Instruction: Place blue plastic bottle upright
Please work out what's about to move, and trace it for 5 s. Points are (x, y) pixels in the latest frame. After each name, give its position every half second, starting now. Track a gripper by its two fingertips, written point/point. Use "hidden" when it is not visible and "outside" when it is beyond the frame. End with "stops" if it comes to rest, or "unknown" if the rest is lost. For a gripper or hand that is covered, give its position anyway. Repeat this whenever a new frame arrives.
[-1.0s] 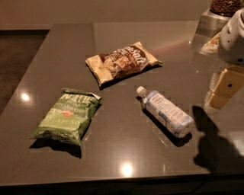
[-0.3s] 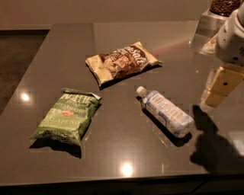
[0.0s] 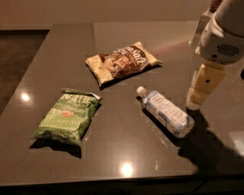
clear plastic bottle with blue label: (167, 113) (167, 113) (167, 113) (167, 113) (167, 113) (167, 113) (167, 113) (167, 111) (168, 106) (165, 84) (162, 69)
robot gripper with yellow fingers: (192, 108)/(194, 85) (184, 106)/(186, 83) (179, 104)/(181, 82) (161, 100)/(175, 79) (149, 103)/(173, 81) (142, 110)/(173, 87) (137, 116)/(173, 94) (144, 115)/(166, 98) (148, 109)/(163, 95) (145, 81)/(159, 70) (142, 66)/(155, 56)

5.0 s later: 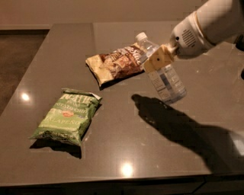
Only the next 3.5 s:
clear plastic bottle with blue label: (162, 69) (162, 62) (160, 60) (161, 61) (161, 67) (159, 72) (157, 74) (155, 76)
robot gripper with yellow fingers: (142, 66)/(155, 56) (145, 61)/(157, 51) (147, 59)/(157, 50) (149, 62)/(159, 52) (149, 69)/(160, 58) (148, 75)/(159, 62) (146, 79)/(157, 65) (144, 83)/(156, 68)

